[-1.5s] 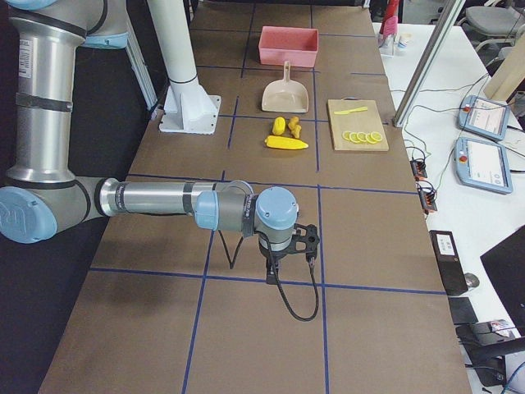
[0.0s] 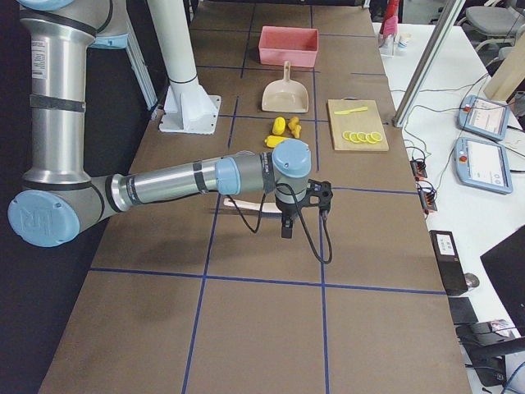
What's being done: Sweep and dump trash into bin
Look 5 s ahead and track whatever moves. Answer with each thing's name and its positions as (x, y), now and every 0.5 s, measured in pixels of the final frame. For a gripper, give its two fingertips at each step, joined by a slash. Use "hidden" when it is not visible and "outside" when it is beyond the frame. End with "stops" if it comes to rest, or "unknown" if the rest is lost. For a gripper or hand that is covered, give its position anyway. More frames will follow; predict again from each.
beige hand brush with dark bristles: (267, 209) (267, 209) (267, 209) (267, 209) (267, 209) (267, 208) (267, 205) (268, 200) (269, 188) (270, 181) (271, 177)
robot's left gripper: (305, 2)/(300, 8) (309, 3)/(303, 10) (309, 7)/(302, 13) (308, 9)/(301, 15) (308, 9)/(301, 15) (308, 9)/(301, 16) (308, 9)/(301, 16) (309, 13)/(301, 19) (305, 16)/(293, 21) (299, 35)/(284, 40) (293, 47)/(277, 51)
robot's right gripper: (290, 206)/(287, 233) (276, 191)/(273, 215) (265, 185)/(261, 207) (255, 192)/(251, 212) (250, 195)/(246, 214) (248, 201)/(245, 216) (247, 205)/(246, 211) (247, 192)/(246, 198) (248, 182)/(247, 188) (248, 177)/(247, 183) (250, 174)/(249, 179)

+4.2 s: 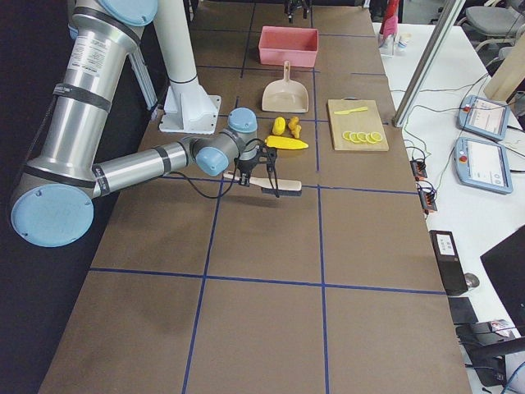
beige hand brush with dark bristles: (269, 184) (270, 180) (271, 176) (272, 170) (275, 165) (278, 159) (277, 154) stops
robot's left gripper: (302, 22)/(289, 26) (297, 40)/(282, 46) (292, 52)/(276, 55) (289, 64)/(272, 65) (290, 68)/(274, 68) (293, 72)/(277, 72) (294, 74)/(278, 74) (292, 77)/(276, 77) (292, 79)/(279, 79) (290, 78)/(285, 78) (289, 77)/(284, 77)
robot's right gripper: (248, 180)/(247, 185) (249, 176)/(248, 182) (250, 171)/(249, 176) (252, 165)/(251, 171) (252, 163)/(251, 169) (256, 155)/(255, 161) (257, 148)/(255, 153) stops

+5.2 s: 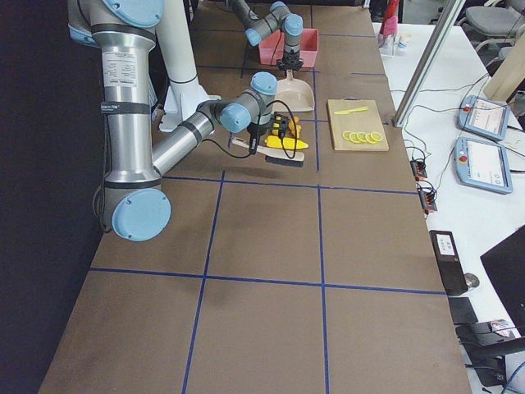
beige hand brush with dark bristles: (274, 153) (275, 151) (277, 149) (281, 146) (282, 142) (282, 137) (281, 131) (283, 123) (285, 116) (285, 110) (285, 104)
yellow corn cob: (285, 143) (285, 143) (285, 143) (286, 143) (286, 140) (286, 135) (286, 130) (287, 122) (287, 116) (286, 112) (285, 108)
yellow oval potato: (279, 126) (279, 126) (279, 126) (279, 126) (279, 124) (279, 121) (280, 119) (279, 111) (278, 105) (277, 101) (276, 98)
tan ginger root: (294, 127) (294, 127) (294, 127) (294, 127) (294, 126) (294, 123) (294, 121) (293, 114) (293, 107) (292, 103) (291, 99)
robot's right gripper: (254, 148)/(253, 153) (254, 150)/(253, 154) (257, 146)/(256, 150) (262, 142)/(261, 146) (265, 142)/(264, 146) (262, 139)/(262, 142) (263, 129)/(263, 133) (265, 118)/(265, 122) (267, 114)/(267, 117) (267, 105)/(267, 108) (266, 102)/(266, 105)

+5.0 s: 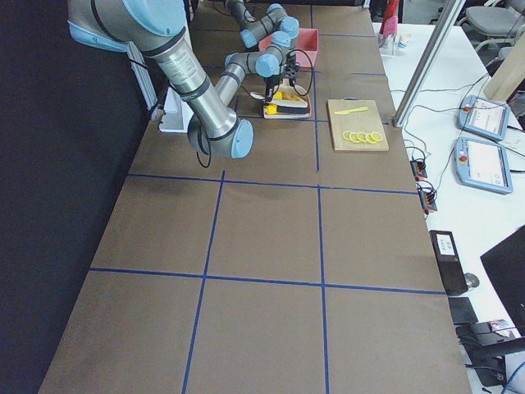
beige hand brush with dark bristles: (285, 104) (288, 102) (292, 99) (295, 98) (297, 102) (300, 107) (300, 109) (299, 111) (297, 115) (294, 118) (292, 126)
beige dustpan: (287, 99) (287, 100) (286, 100) (285, 100) (282, 101) (280, 102) (278, 103) (277, 102) (284, 94) (291, 85) (294, 71)
yellow corn cob: (285, 108) (284, 108) (283, 108) (282, 109) (280, 110) (277, 111) (276, 111) (275, 111) (282, 102) (288, 93) (292, 78)
yellow oval potato: (276, 98) (275, 99) (274, 99) (273, 101) (270, 102) (267, 104) (266, 104) (264, 103) hidden hidden hidden
tan ginger root: (291, 98) (290, 99) (289, 100) (287, 101) (285, 103) (282, 104) (280, 104) (279, 103) hidden hidden hidden
robot's left gripper: (285, 81)/(280, 82) (285, 82)/(280, 82) (286, 85)/(280, 85) (284, 87)/(278, 86) (280, 88)/(274, 88) (278, 88)/(272, 88) (277, 88)/(271, 88) (277, 88)/(271, 87) (280, 85)/(274, 85) (284, 76)/(278, 75) (283, 60)/(277, 60)
robot's right gripper: (266, 101)/(266, 105) (270, 97)/(270, 101) (273, 98)/(272, 102) (277, 92)/(277, 96) (280, 94)/(279, 99) (282, 100)/(281, 105) (280, 106)/(279, 110) (279, 107)/(279, 111) (278, 107)/(277, 112) (274, 113)/(273, 117) (274, 120)/(273, 124)

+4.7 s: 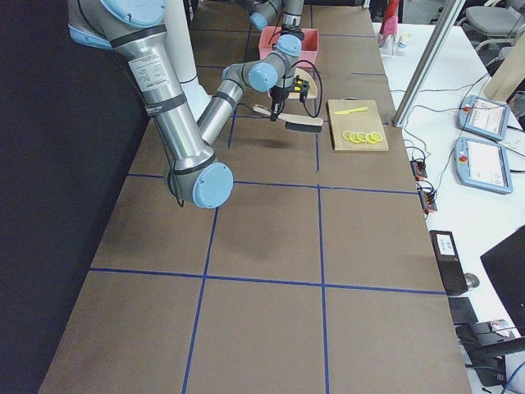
beige hand brush with dark bristles: (293, 120) (292, 131) (291, 143) (279, 171) (277, 179) (277, 186) (276, 194) (276, 195) stops
beige dustpan: (294, 81) (294, 61) (295, 42) (295, 35) (297, 26) (299, 18) (301, 9) (301, 8) (300, 8) (298, 9) (296, 10)
yellow corn cob: (291, 89) (292, 68) (293, 47) (294, 41) (296, 32) (298, 24) (300, 15) (300, 14) (300, 15) (300, 30) (301, 48)
yellow oval potato: hidden hidden (279, 41) (280, 33) (283, 25) (286, 16) (288, 8) (288, 7) (288, 7) (286, 12) (283, 18)
tan ginger root: hidden hidden (295, 41) (296, 34) (298, 25) (301, 17) (303, 8) (304, 6) (304, 5) (300, 13) (295, 23)
robot's left gripper: (284, 70)/(278, 69) (281, 48)/(275, 48) (283, 31)/(277, 32) (287, 23)/(281, 24) (288, 13)/(282, 14) (293, 3)/(288, 3) outside outside outside stops
robot's right gripper: (274, 116)/(273, 121) (273, 124)/(273, 128) (269, 140)/(269, 145) (257, 168)/(257, 173) (250, 185)/(250, 190) (252, 192)/(252, 197) stops

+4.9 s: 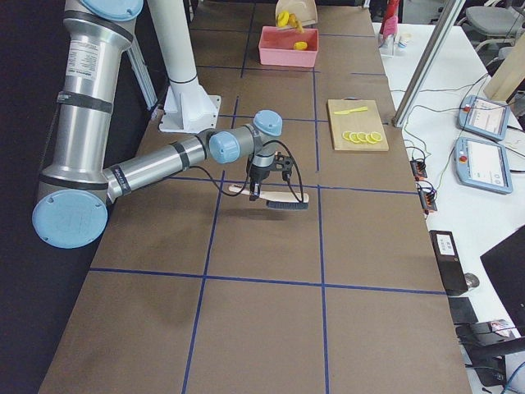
beige hand brush with dark bristles: (276, 198) (276, 200) (276, 202) (276, 204) (275, 208) (275, 211) (272, 209) (269, 207) stops
beige dustpan: (296, 10) (296, 10) (295, 11) (294, 13) (292, 23) (290, 32) (285, 42) (279, 52) (274, 62) (278, 71) (283, 79)
robot's left gripper: outside outside outside outside (289, 5)/(284, 5) (283, 20)/(277, 20) (277, 31)/(272, 31) (274, 39)/(268, 39) (270, 47)/(264, 47) (268, 62)/(262, 62) (279, 72)/(274, 71)
robot's right gripper: (253, 194)/(252, 200) (253, 194)/(252, 200) (252, 197)/(251, 202) (254, 201)/(253, 206) (257, 203)/(255, 209) (254, 204)/(252, 210) (250, 204)/(249, 209) (249, 201)/(247, 213) (252, 193)/(248, 213) (259, 186)/(255, 206) (264, 182)/(261, 202)

